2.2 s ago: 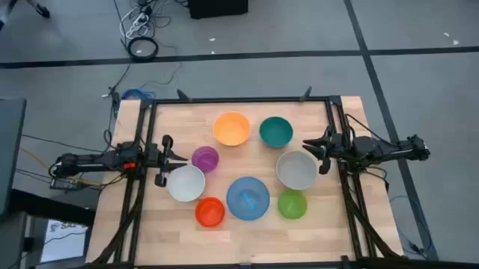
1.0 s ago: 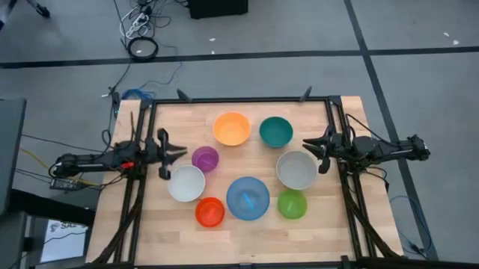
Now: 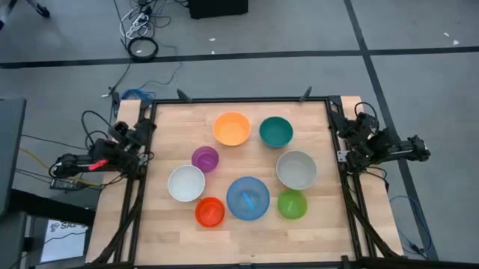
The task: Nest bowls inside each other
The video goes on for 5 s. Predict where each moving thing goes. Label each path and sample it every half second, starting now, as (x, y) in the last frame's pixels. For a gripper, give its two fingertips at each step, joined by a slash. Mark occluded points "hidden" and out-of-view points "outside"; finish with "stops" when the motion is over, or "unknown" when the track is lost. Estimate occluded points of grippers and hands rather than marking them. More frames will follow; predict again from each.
robot's left gripper: (151, 121)/(149, 123) (166, 122)/(164, 123) (170, 101)/(170, 105) (180, 104)/(179, 106) (202, 123)/(202, 125) (210, 122)/(210, 124) (214, 139)/(215, 143) (197, 144)/(199, 149) (202, 142)/(205, 147) (206, 139)/(208, 145) (208, 137)/(211, 142)
robot's right gripper: (332, 112)/(330, 111) (355, 99)/(353, 97) (317, 93)/(319, 91) (294, 114)/(296, 111) (284, 134)/(287, 131) (270, 134)/(272, 132) (279, 136)/(284, 131) (301, 143)/(308, 136) (306, 157)/(313, 151) (303, 165)/(309, 159) (307, 163)/(307, 162)

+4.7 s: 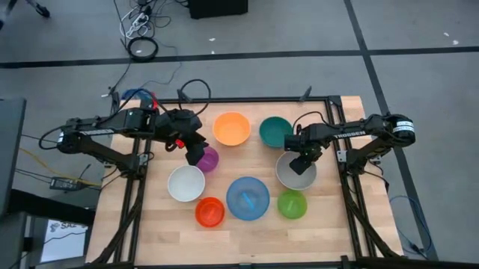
gray bowl: (296, 170) (287, 169) (260, 174) (256, 192) stops
robot's left gripper: (206, 139)/(208, 144) (211, 133)/(214, 138) (216, 103)/(219, 108) (210, 93)/(214, 98) (211, 93)/(215, 98) (204, 82)/(207, 86) (198, 80)/(201, 84) (198, 82)/(201, 86) (198, 82)/(201, 86) (198, 82)/(201, 86) (195, 84)/(198, 88)
robot's right gripper: (306, 165)/(309, 161) (300, 151)/(300, 151) (267, 159)/(267, 159) (263, 176)/(264, 173) (260, 174)/(262, 169) (242, 127)/(245, 122) (238, 141)/(239, 136) (226, 142)/(226, 135) (231, 147)/(230, 139) (234, 149)/(234, 143) (236, 143)/(236, 143)

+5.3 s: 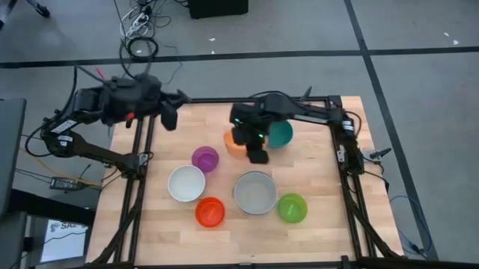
orange bowl: (242, 141) (248, 170) (253, 191) (255, 195) stops
teal bowl: (276, 132) (276, 132) (276, 132) (276, 132) (276, 132) (276, 132) (276, 129) (273, 133) (262, 170) (257, 188) (255, 196)
robot's left gripper: (181, 98)/(185, 102) (178, 142)/(181, 146) (194, 154)/(197, 158) (203, 151)/(206, 155) (219, 143)/(221, 145) (220, 137)/(221, 138) (220, 134)/(221, 136) (215, 129)/(218, 131) (210, 124)/(213, 126) (205, 138)/(207, 141) (185, 147)/(188, 151)
robot's right gripper: (247, 157)/(247, 157) (258, 188)/(258, 188) (262, 202)/(261, 200) (261, 193)/(259, 188) (257, 125)/(259, 121) (260, 139)/(263, 134) (261, 146)/(265, 140) (267, 145)/(267, 145) (267, 188)/(267, 188) (253, 202)/(254, 199) (255, 202)/(257, 195)

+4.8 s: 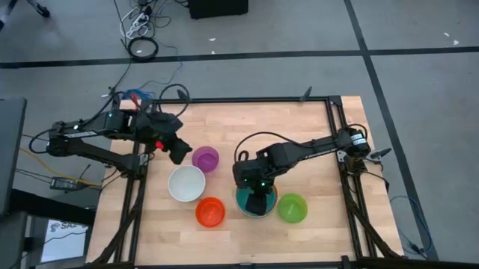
white bowl: (186, 183) (186, 183) (186, 183) (188, 184) (189, 185) (202, 185) (233, 176) (244, 183) (251, 192) (255, 195) (256, 195)
robot's left gripper: (188, 146)/(192, 149) (173, 153)/(176, 157) (177, 168)/(182, 170) (175, 169)/(180, 171) (176, 174)/(180, 177) (187, 179)/(187, 179) (224, 163)/(224, 163) (237, 180)/(238, 180) (237, 181)/(239, 183) (240, 183)/(244, 185) (243, 181)/(248, 185)
robot's right gripper: (253, 207)/(255, 200) (267, 168)/(272, 161) (278, 149)/(283, 144) (275, 157)/(280, 151) (275, 159)/(279, 153) (275, 159)/(280, 153) (276, 152)/(281, 147) (284, 163)/(290, 158) (286, 167)/(291, 162) stops

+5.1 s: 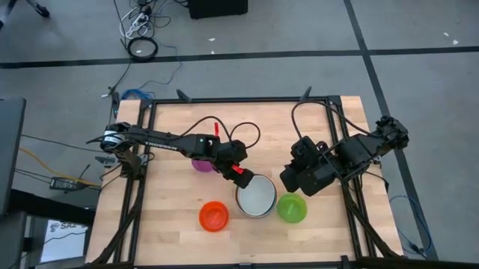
lime green bowl: (292, 208) (292, 208) (292, 208) (292, 208) (292, 208) (292, 208) (292, 208) (292, 208) (293, 208) (293, 204) (281, 198)
robot's left gripper: (243, 181)/(248, 184) (242, 179)/(247, 181) (239, 182)/(244, 185) (247, 180)/(252, 182) (242, 190)/(247, 192) (254, 176)/(257, 177) (215, 160)/(220, 163) (185, 158)/(191, 162) (172, 159)/(178, 165) (157, 153)/(163, 158) (170, 156)/(176, 160)
robot's right gripper: (286, 167)/(291, 162) (291, 177)/(297, 172) (296, 183)/(301, 179) (296, 184)/(301, 180) (296, 184)/(302, 180) (305, 192)/(311, 188) (313, 198)/(320, 193) (305, 206)/(312, 202) (300, 209)/(305, 207) (302, 204)/(302, 204) (295, 186)/(295, 186)

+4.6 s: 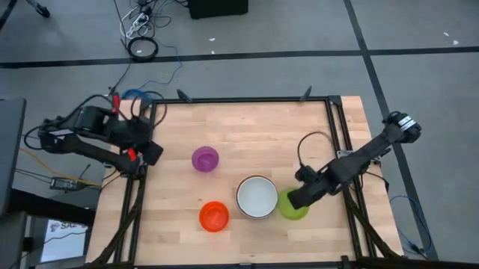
lime green bowl: (293, 203) (278, 197) (263, 192) (257, 197) stops
purple bowl: (205, 159) (205, 159) (205, 159) (205, 159) (205, 159) (205, 159) (206, 158) (206, 158) (208, 159) (216, 159) (236, 173)
robot's left gripper: (156, 150)/(161, 153) (180, 161)/(184, 164) (192, 167)/(196, 170) (197, 165)/(201, 168) (197, 178)/(199, 183) (200, 169)/(200, 177) (198, 172)/(198, 179) (205, 172)/(204, 180) (205, 167)/(205, 175) (214, 172)/(214, 172) (242, 181)/(242, 181)
robot's right gripper: (302, 199)/(302, 199) (287, 184)/(287, 184) (271, 185)/(271, 184) (269, 189)/(272, 184) (271, 177)/(275, 173) (274, 172)/(279, 168) (275, 172)/(279, 169) (275, 174)/(280, 170) (275, 174)/(280, 170) (275, 172)/(280, 169) (275, 162)/(280, 160)

